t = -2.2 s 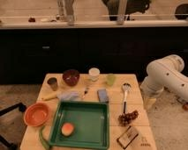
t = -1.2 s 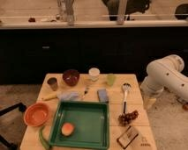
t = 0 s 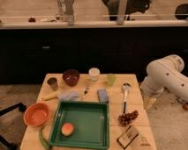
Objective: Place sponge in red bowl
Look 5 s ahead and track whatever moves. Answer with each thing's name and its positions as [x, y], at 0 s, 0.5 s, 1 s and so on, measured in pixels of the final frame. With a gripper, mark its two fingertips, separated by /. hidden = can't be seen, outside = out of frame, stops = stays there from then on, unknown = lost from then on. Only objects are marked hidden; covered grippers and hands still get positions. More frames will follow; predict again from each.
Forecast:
robot's right gripper: [145, 109]/[140, 88] [145, 109]/[140, 88] [144, 111]/[132, 91] [137, 113]/[120, 96] [135, 113]/[118, 97] [133, 111]/[115, 97] [125, 105]/[104, 97] [118, 101]/[98, 97] [116, 101]/[96, 99] [115, 101]/[95, 99] [112, 97]/[93, 97]

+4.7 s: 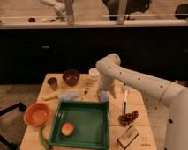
robot's right gripper: [114, 99]/[94, 98] [111, 97]/[93, 98] [109, 96]/[92, 99] [110, 95]/[94, 100] [110, 95]/[94, 100] [111, 96]/[95, 100] [112, 96]/[96, 100] [111, 96]/[96, 101] [106, 98]/[100, 100] [103, 98]/[102, 98] [104, 97]/[103, 98]

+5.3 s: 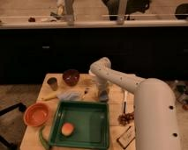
blue sponge: [103, 95] [103, 94] [103, 92] [103, 92] [103, 92] [100, 92] [93, 92] [85, 92] [79, 95] [75, 100] [73, 101]
robot's right gripper: [103, 96]/[102, 96] [103, 93]/[102, 94] [103, 91]/[102, 92] [102, 91]/[101, 92] [102, 92]/[101, 92] [102, 92]/[101, 92] [94, 92]/[93, 93] [84, 92]/[83, 92] [77, 94]/[76, 95] [71, 100]/[71, 101] [70, 101]/[70, 102]

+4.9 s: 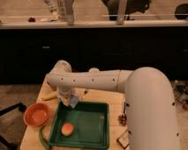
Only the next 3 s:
blue sponge: [73, 101] [73, 101] [68, 102] [53, 103] [49, 105] [46, 108] [44, 109]
robot's right gripper: [70, 101]/[70, 102] [70, 101]/[70, 102] [67, 101]/[66, 102] [50, 103]/[50, 104] [43, 106]/[43, 107] [43, 109]/[43, 111] [41, 112]/[40, 113]

